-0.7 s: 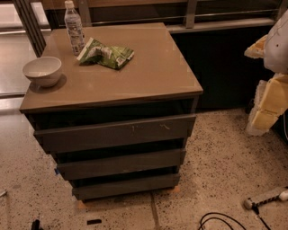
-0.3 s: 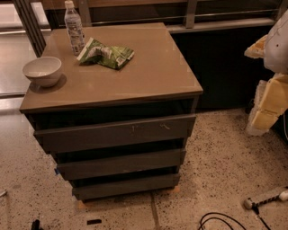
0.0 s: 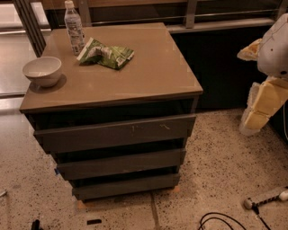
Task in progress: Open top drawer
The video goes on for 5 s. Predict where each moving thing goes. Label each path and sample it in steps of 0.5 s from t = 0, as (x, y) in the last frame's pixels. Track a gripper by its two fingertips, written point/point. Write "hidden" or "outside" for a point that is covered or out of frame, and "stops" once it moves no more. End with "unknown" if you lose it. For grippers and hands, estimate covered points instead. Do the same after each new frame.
robot gripper: (238, 56)/(246, 132) (209, 67)/(218, 136) (192, 75)/(201, 141) (183, 83)/(191, 147) (176, 93)/(185, 153) (161, 104)/(170, 158) (155, 110)/(164, 160) (155, 113)/(164, 161) (154, 113)/(162, 158) (153, 111)/(161, 155) (154, 113)/(162, 157)

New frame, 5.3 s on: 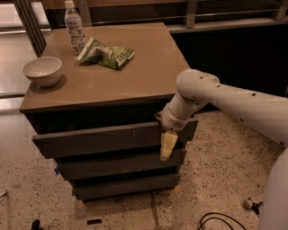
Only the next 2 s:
dark gray top drawer: (116, 135) (115, 138) (115, 139) (115, 143) (115, 147)
robot gripper: (155, 115)/(164, 159) (157, 119)/(167, 161) (159, 123)/(171, 165) (160, 128)/(173, 169) (161, 133)/(176, 173)

